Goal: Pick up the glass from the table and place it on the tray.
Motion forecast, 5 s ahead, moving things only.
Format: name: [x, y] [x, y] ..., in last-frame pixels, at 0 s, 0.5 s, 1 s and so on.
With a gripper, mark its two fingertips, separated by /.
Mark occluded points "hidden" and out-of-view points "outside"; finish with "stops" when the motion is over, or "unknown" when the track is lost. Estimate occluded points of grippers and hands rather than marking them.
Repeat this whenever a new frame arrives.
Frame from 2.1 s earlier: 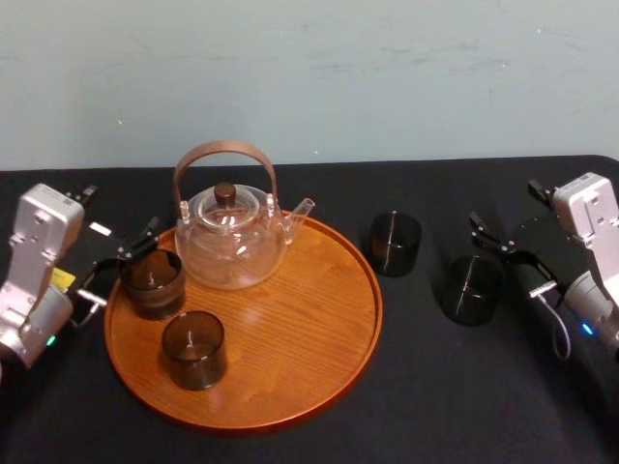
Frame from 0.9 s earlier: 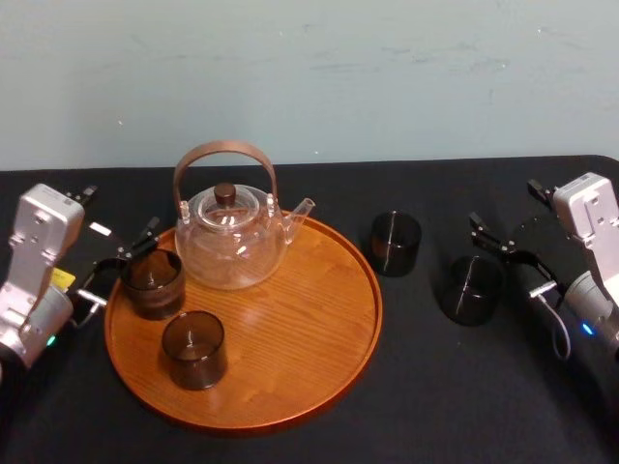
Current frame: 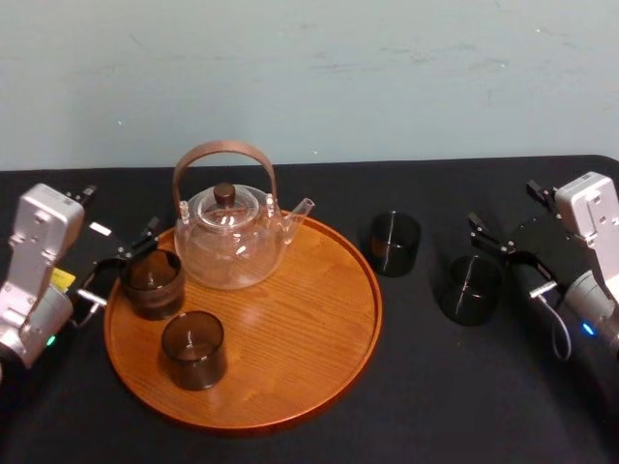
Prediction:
robot's right gripper: [475, 213]/[529, 185] [477, 207]/[533, 177] [467, 239]/[521, 211] [484, 274]/[540, 248] [479, 293]/[533, 269] [470, 296]/[521, 274] [464, 296]/[513, 276] [462, 294]/[510, 274] [447, 282]/[494, 261] [442, 284]/[488, 265] [445, 282]/[486, 265]

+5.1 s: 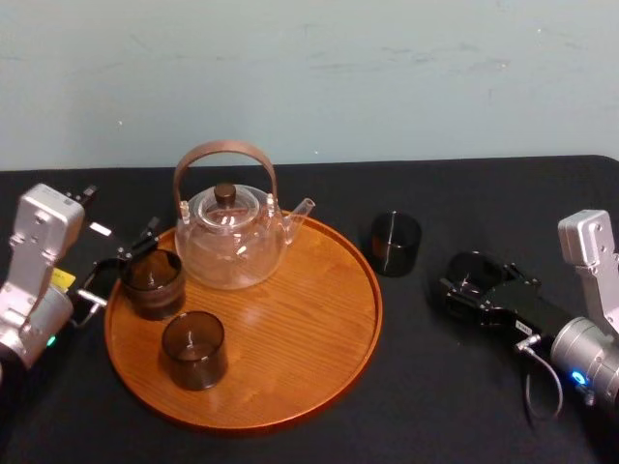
dark tinted glass: [471, 285] [427, 278] [378, 289] [324, 312] [296, 329] [280, 341] [281, 347] stops
robot's right gripper: [444, 280]/[486, 262] [415, 271]/[456, 247] [351, 290]/[388, 259] [294, 318]/[329, 282] [267, 335]/[301, 297] [251, 349]/[284, 309] [252, 355]/[284, 318] [252, 355]/[285, 317] [251, 356]/[287, 315] [266, 317]/[305, 271] [289, 297]/[331, 249]

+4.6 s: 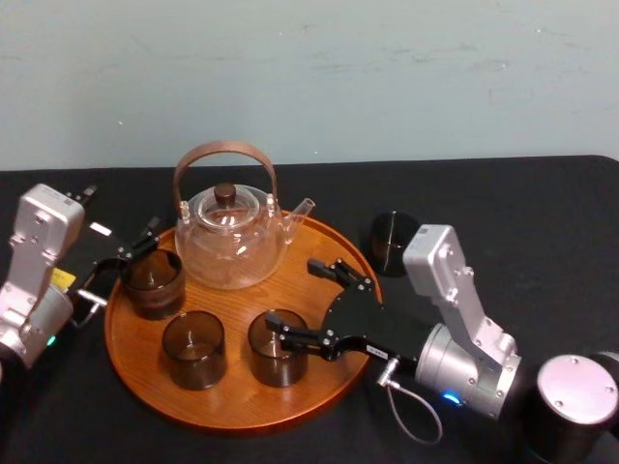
robot's right gripper: [268, 312]/[308, 264] [303, 290]/[345, 245] [380, 267]/[427, 233] [436, 261]/[487, 235] [436, 267]/[486, 243] [433, 262]/[481, 239] [418, 251]/[464, 227] [404, 247]/[448, 224] [396, 241]/[438, 218] [392, 238]/[433, 216] [383, 236]/[424, 214]

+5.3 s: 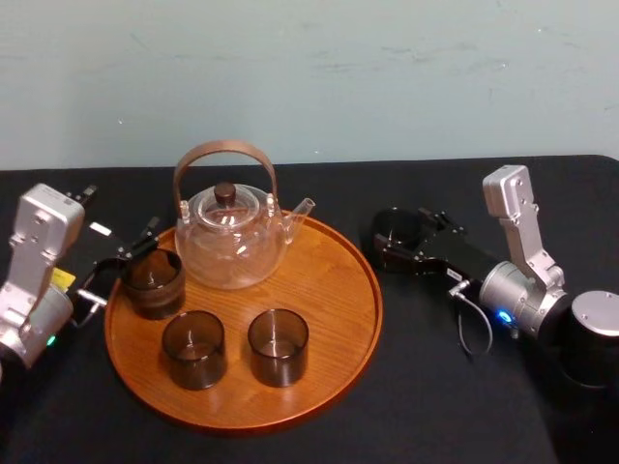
dark tinted glass: [396, 240] [395, 240] [394, 241] [394, 241] [394, 241] [394, 240] [392, 235] [376, 228] [348, 240] [332, 253] [327, 260]
robot's right gripper: [378, 235]/[418, 213] [373, 236]/[413, 214] [372, 239]/[411, 216] [372, 239]/[412, 216] [374, 239]/[411, 217] [375, 238]/[410, 218] [375, 233]/[411, 212] [357, 227]/[393, 201] [326, 244]/[359, 215] [313, 255]/[345, 226] [308, 264]/[340, 234]

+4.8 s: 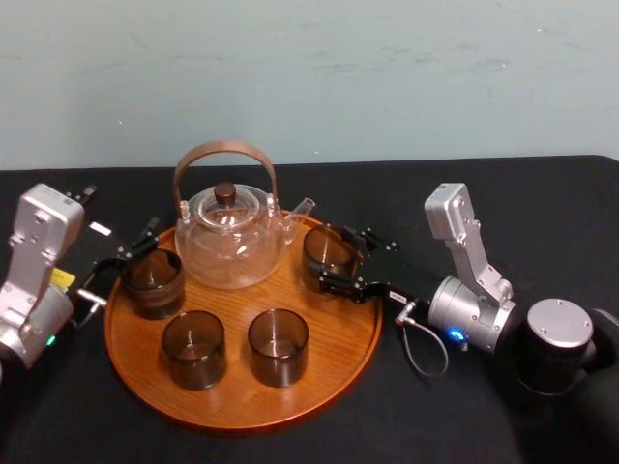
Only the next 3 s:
robot's right gripper: [310, 261]/[341, 232] [309, 263]/[340, 234] [309, 264]/[343, 232] [320, 236]/[358, 201] [346, 217]/[387, 182] [399, 212]/[444, 182] [430, 217]/[479, 190]

